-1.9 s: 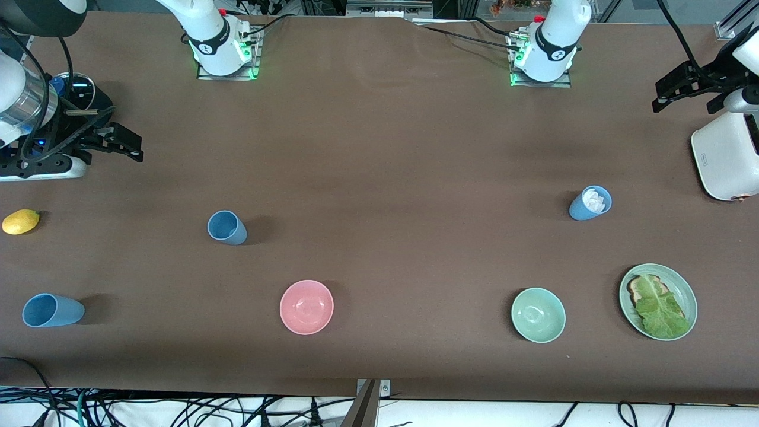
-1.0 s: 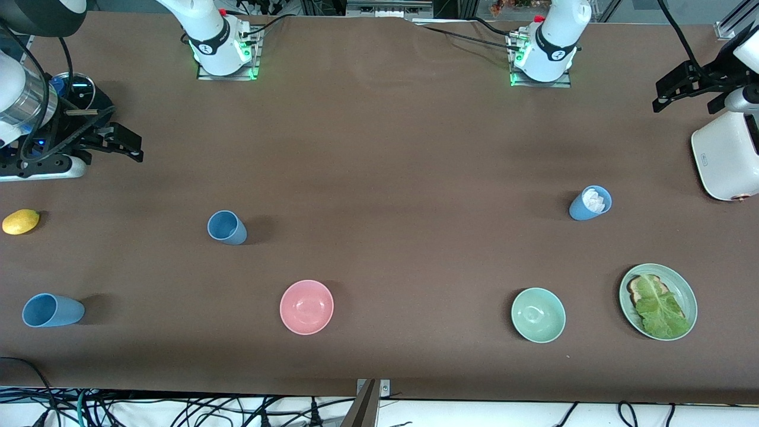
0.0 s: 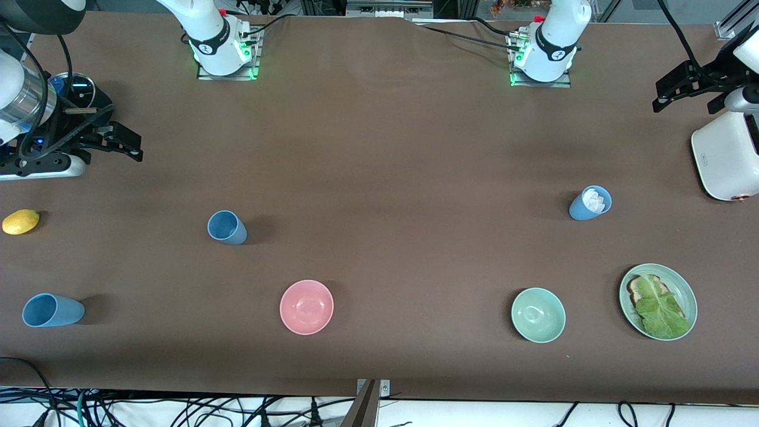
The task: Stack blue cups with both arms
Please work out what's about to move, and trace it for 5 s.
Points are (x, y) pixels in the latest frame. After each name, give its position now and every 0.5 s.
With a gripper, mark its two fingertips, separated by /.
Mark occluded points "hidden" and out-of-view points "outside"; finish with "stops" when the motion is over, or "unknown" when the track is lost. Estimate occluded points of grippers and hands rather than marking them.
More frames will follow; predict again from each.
robot's left gripper: (656, 107)/(707, 109) (656, 107)/(707, 109) (656, 107)/(707, 109) (655, 107)/(707, 109) (649, 106)/(699, 109) (655, 105)/(706, 109) (648, 125)/(694, 126) (658, 159)/(698, 163) (636, 182)/(672, 187) (624, 190)/(658, 196) (609, 194)/(642, 199)

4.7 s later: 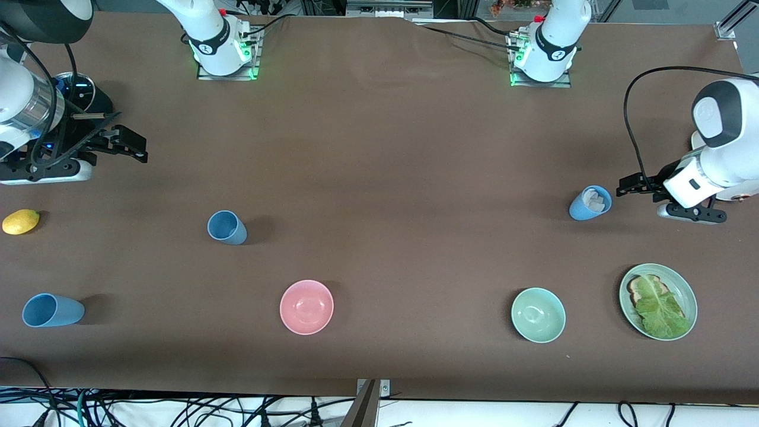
blue cup with white contents: (591, 203) (591, 203) (591, 203) (591, 203) (591, 203) (591, 203) (591, 204) (590, 203) (580, 200) (543, 192) (485, 178)
robot's left gripper: (619, 193)/(653, 198) (609, 194)/(642, 198) (606, 195)/(639, 200) (602, 201)/(634, 206) (595, 203)/(626, 208) (595, 204)/(620, 208) (603, 207)/(605, 208) (602, 208)/(604, 208) (600, 202)/(602, 203) (554, 193)/(556, 193) (497, 177)/(499, 177)
robot's right gripper: (97, 161)/(144, 159) (97, 161)/(144, 159) (97, 161)/(144, 159) (97, 161)/(144, 159) (98, 161)/(144, 159) (101, 163)/(147, 161) (111, 176)/(155, 174) (127, 190)/(168, 187) (143, 198)/(182, 196) (154, 206)/(191, 203) (165, 205)/(201, 203)

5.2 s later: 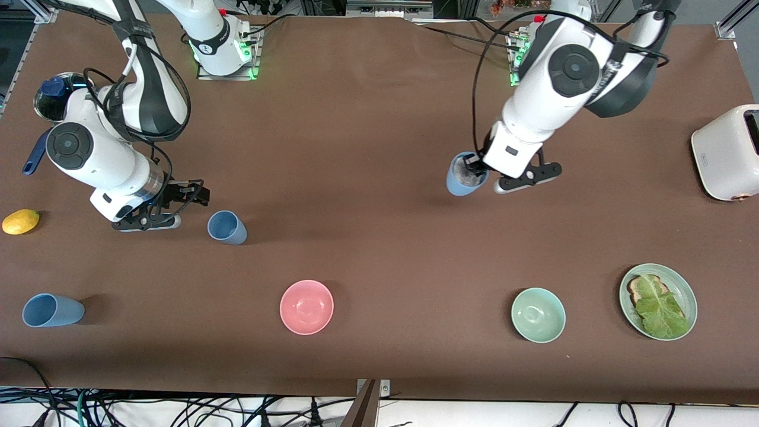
blue cup with white contents: (466, 173) (415, 167) (398, 186) (388, 203) (386, 213) stops
empty blue cup: (226, 228) (226, 228) (226, 228) (226, 228) (226, 226) (225, 224) (223, 223) (217, 222) (208, 212) (234, 203) (295, 185)
robot's left gripper: (478, 172)/(481, 172) (421, 162)/(423, 161) (405, 179)/(407, 178) (397, 197)/(399, 196) (396, 208)/(397, 207) (397, 213)/(399, 212) (390, 223)/(410, 212) (387, 225)/(415, 211) (390, 221)/(421, 212) (402, 202)/(438, 195) (439, 171)/(482, 163)
robot's right gripper: (168, 205)/(203, 202) (176, 207)/(210, 205) (184, 218)/(217, 216) (187, 222)/(219, 219) (196, 222)/(216, 220) (205, 222)/(209, 221) (206, 223)/(208, 222) (199, 222)/(200, 222) (182, 212)/(184, 211) (209, 203)/(212, 203) (278, 181)/(280, 181)

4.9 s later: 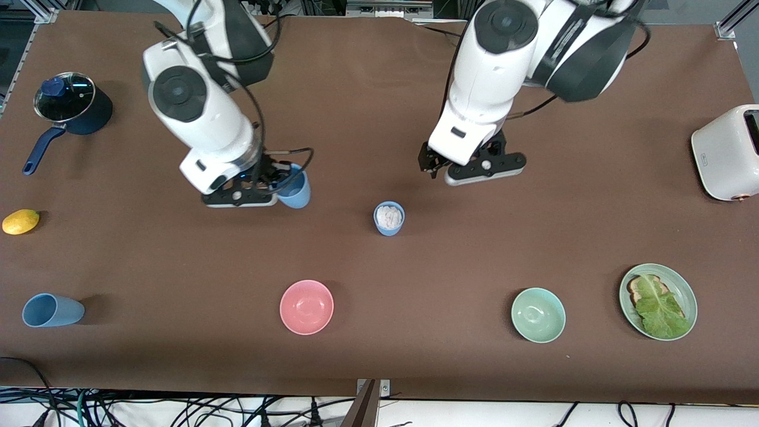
empty blue cup: (291, 186) (334, 176) (370, 180) (386, 187) (389, 194) (389, 197) (388, 202) (388, 207) (389, 210) stops
robot's left gripper: (435, 173)/(477, 165) (503, 170)/(547, 156) (584, 177)/(635, 172) (665, 180)/(718, 184) (666, 170)/(719, 175) (672, 137)/(726, 142) (673, 137)/(726, 141) (684, 133)/(738, 136) (683, 133)/(736, 136) stops
robot's right gripper: (272, 183)/(274, 183) (315, 172)/(317, 172) (357, 170)/(358, 171) (369, 180)/(371, 180) (372, 186)/(374, 186) (372, 187)/(374, 187) (371, 192)/(373, 192) (369, 199)/(371, 200) (371, 201)/(373, 201) (370, 202)/(373, 203) (356, 203)/(383, 209)

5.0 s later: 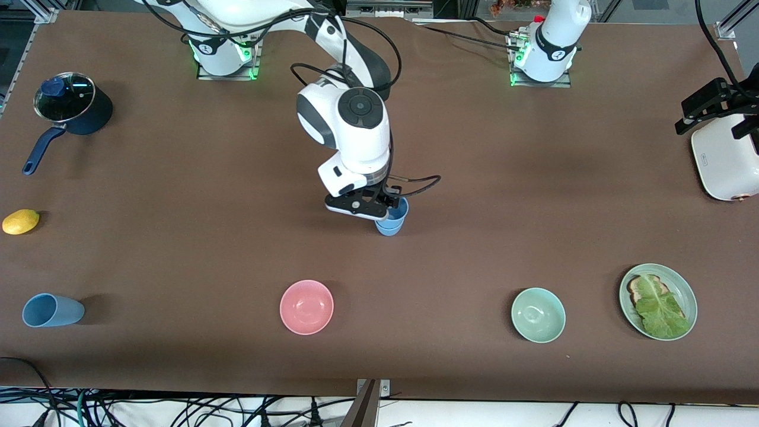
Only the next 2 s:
robot's right gripper: (354, 203)/(382, 210) (275, 198)/(316, 205) (138, 162)/(186, 162) (84, 139)/(134, 138) (86, 130)/(133, 127)

